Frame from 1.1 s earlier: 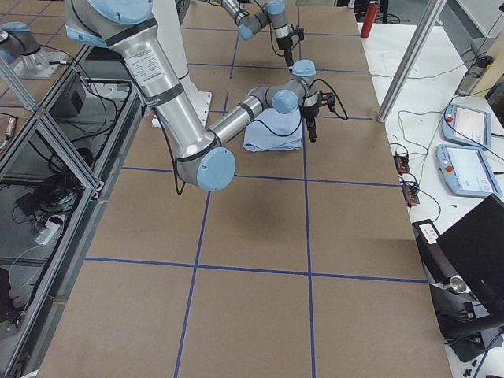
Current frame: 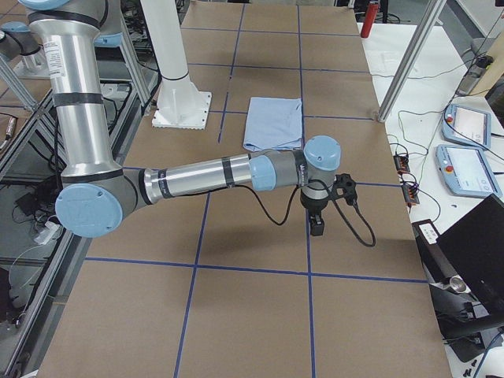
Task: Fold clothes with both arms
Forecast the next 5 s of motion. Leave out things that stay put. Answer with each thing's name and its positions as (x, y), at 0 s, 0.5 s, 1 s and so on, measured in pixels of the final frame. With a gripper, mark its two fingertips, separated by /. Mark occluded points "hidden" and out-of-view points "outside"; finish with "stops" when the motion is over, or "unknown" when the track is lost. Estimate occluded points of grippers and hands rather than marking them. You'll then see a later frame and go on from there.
robot's left gripper: outside outside outside/(277, 0) stops
robot's right gripper: (308, 207)/(314, 232) (279, 235)/(282, 261) (269, 247)/(271, 275) (264, 254)/(265, 281) (264, 249)/(265, 277) (264, 241)/(264, 269) stops

